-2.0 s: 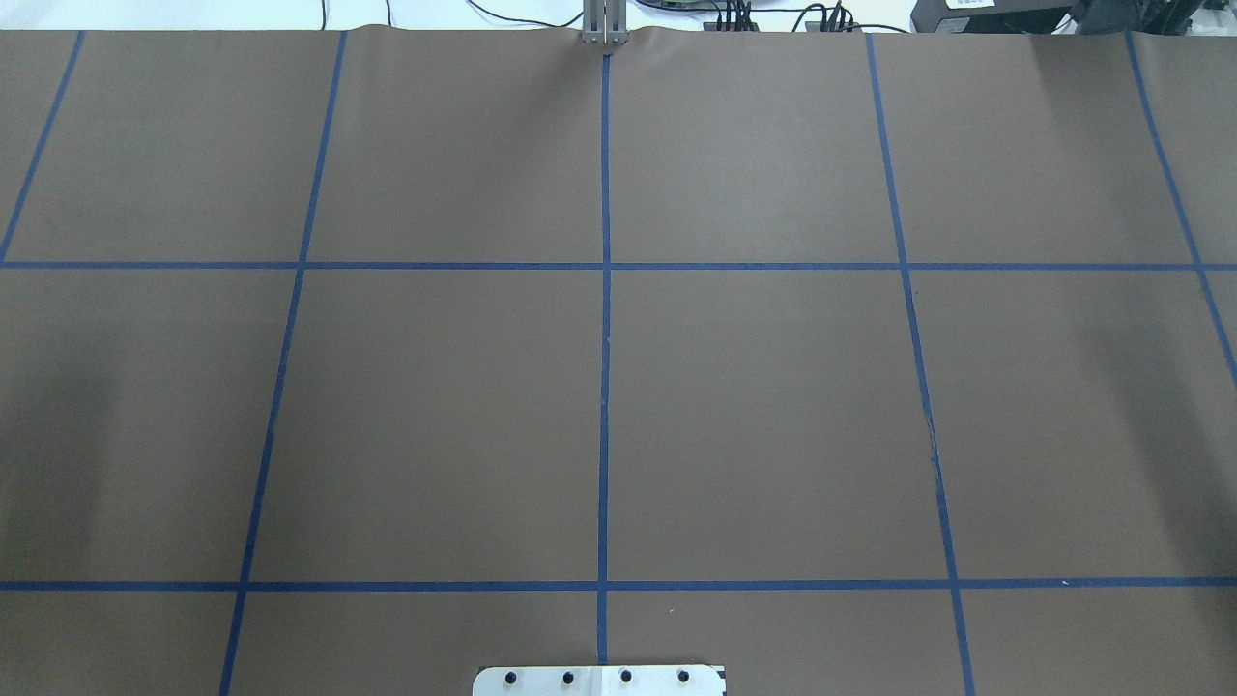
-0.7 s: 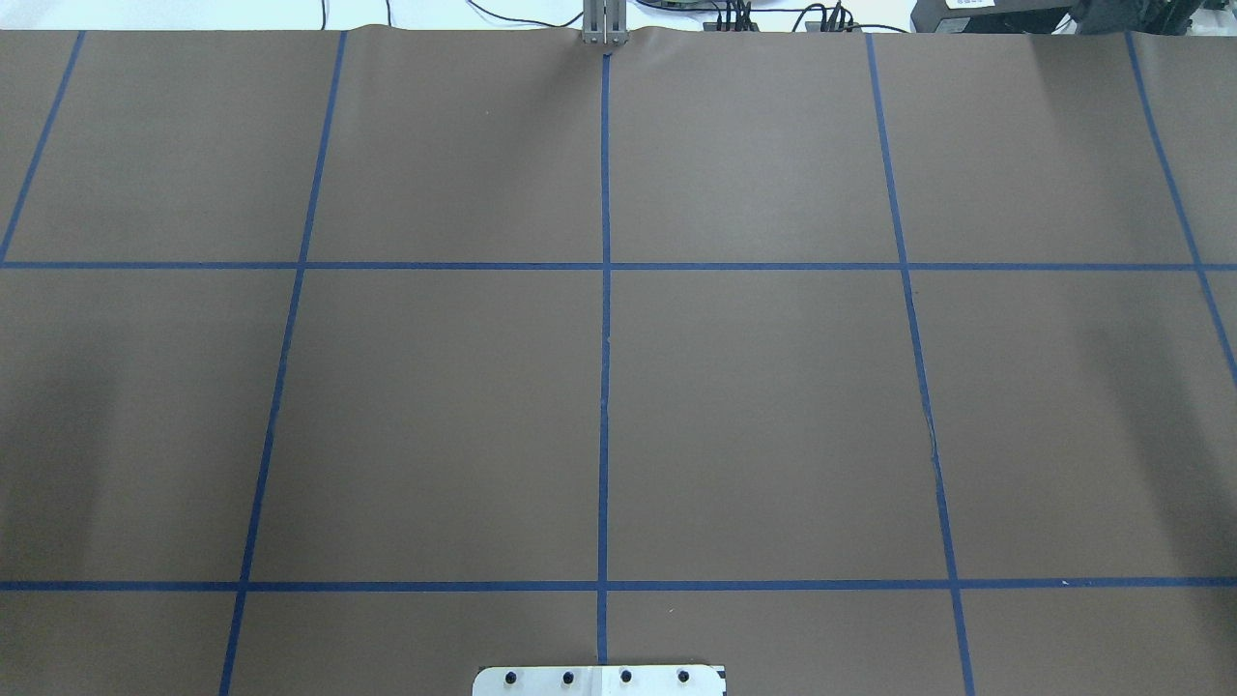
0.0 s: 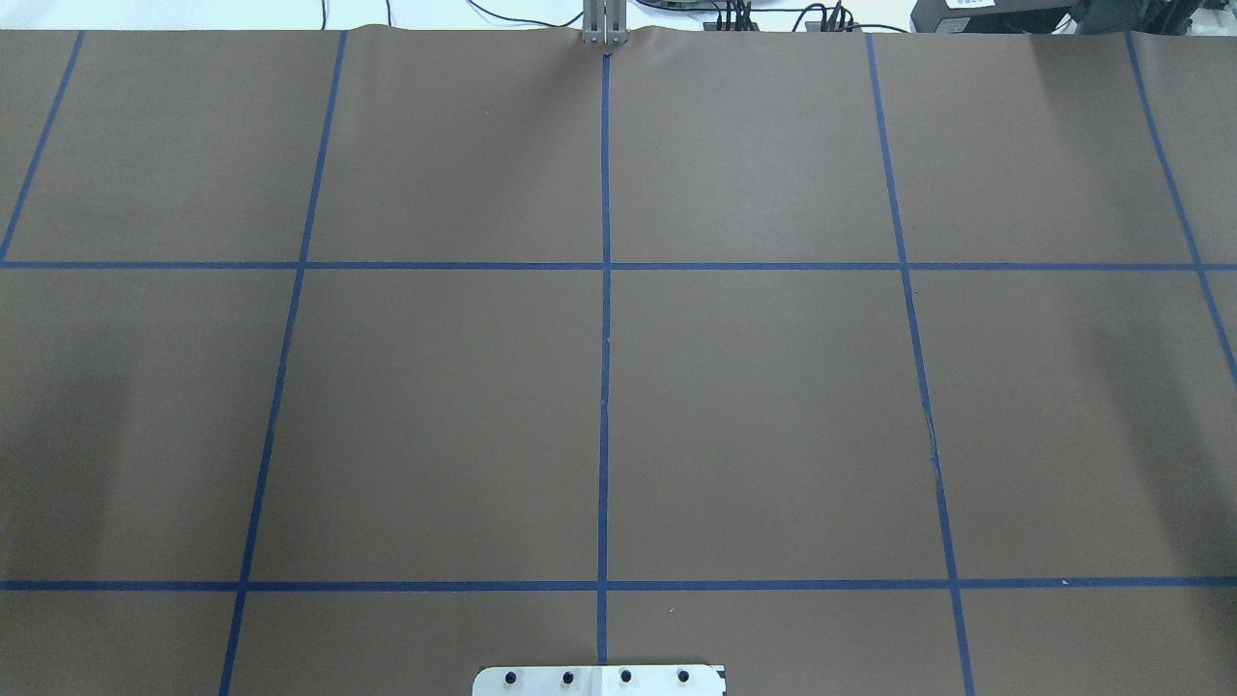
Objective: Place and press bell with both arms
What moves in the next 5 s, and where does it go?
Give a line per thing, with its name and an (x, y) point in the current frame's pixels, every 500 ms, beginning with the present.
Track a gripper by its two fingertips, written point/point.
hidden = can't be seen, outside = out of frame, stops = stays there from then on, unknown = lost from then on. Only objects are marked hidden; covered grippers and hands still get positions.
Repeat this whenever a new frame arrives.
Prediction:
blue call bell: hidden hidden hidden (74, 364) (299, 279) (472, 282) (558, 292) (586, 310) stops
robot's left gripper: outside outside outside (42, 327)/(100, 333) (278, 281)/(339, 281) (469, 284)/(523, 281) (547, 300)/(596, 296) (563, 317)/(613, 313) (570, 324)/(634, 320) (557, 283)/(627, 278) (425, 229)/(498, 227)
robot's right gripper: outside outside outside outside outside outside outside outside outside outside (1185, 223)/outside

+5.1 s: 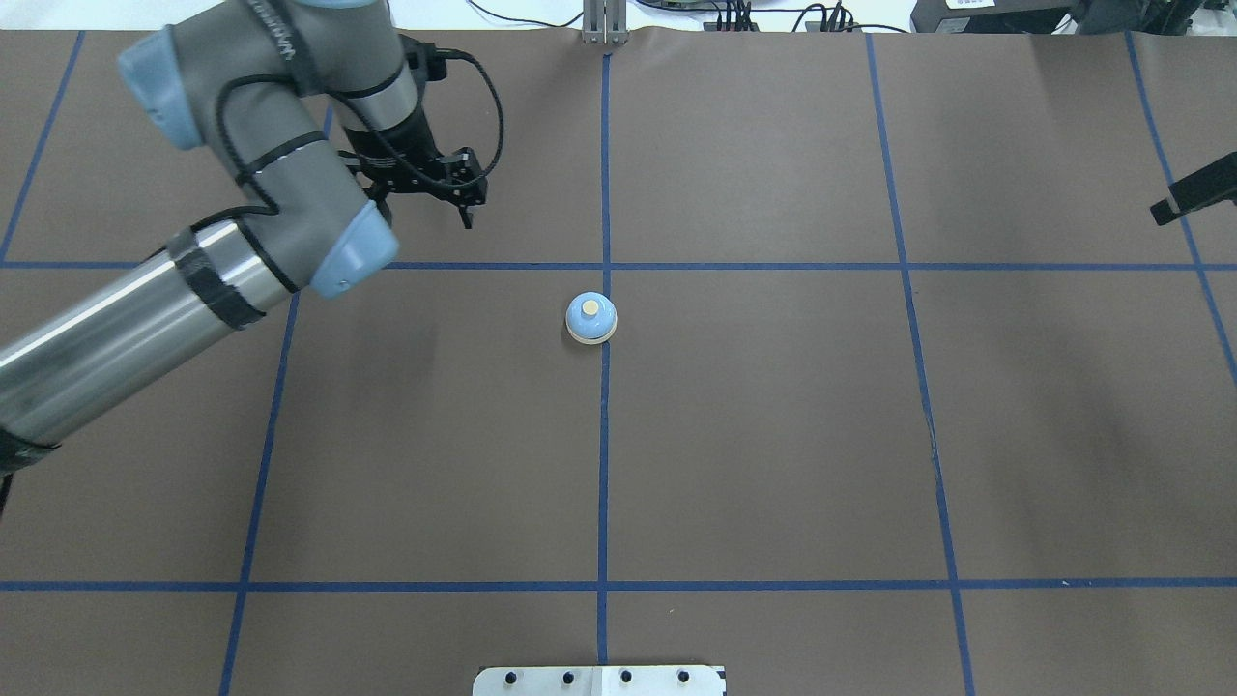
robot's left gripper: (395, 225)/(468, 224) (166, 213)/(239, 225) outside outside outside outside stops
robot's right gripper: (1153, 217)/(1223, 199) (948, 197)/(1016, 180) (769, 237)/(841, 216) (622, 249)/(697, 233) (549, 288)/(598, 279) (584, 304)/(584, 304) (593, 311)/(593, 311) (593, 314)/(593, 314) (594, 315)/(594, 315) (594, 316)/(594, 316) (583, 308)/(583, 308)

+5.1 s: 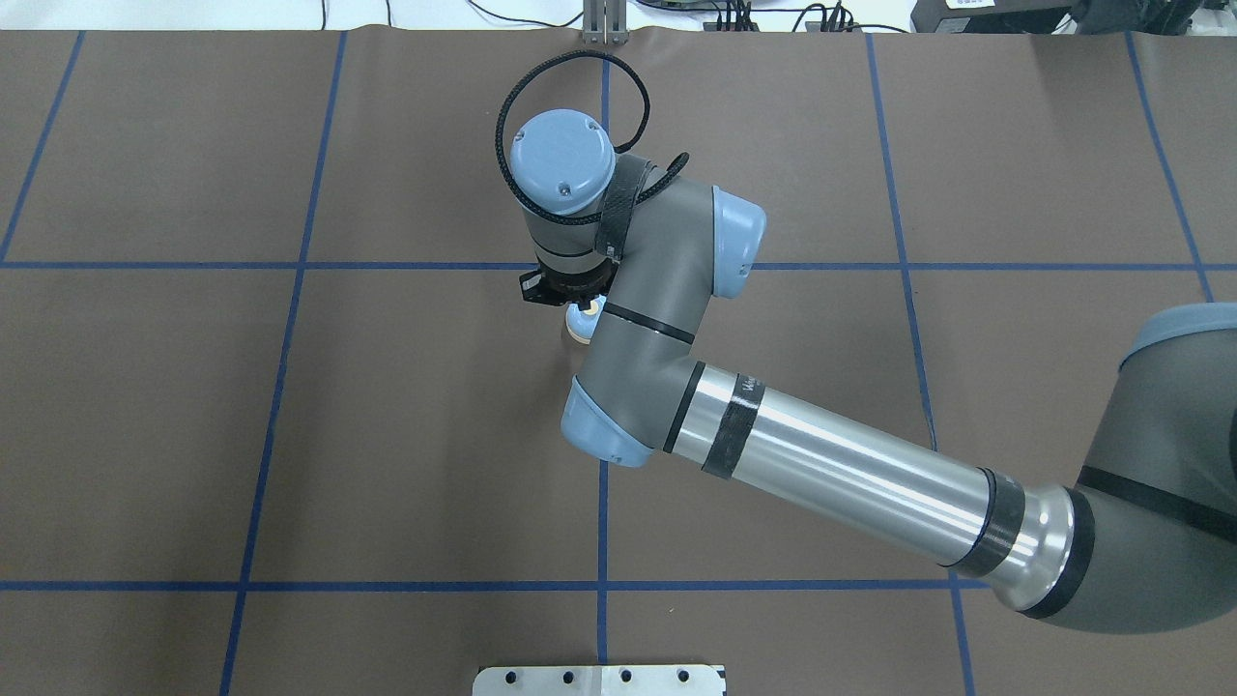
robot's right gripper: (581, 304)/(581, 304) (609, 257)/(656, 250) (806, 176)/(877, 160) (1090, 140)/(1156, 114) outside outside outside outside stops

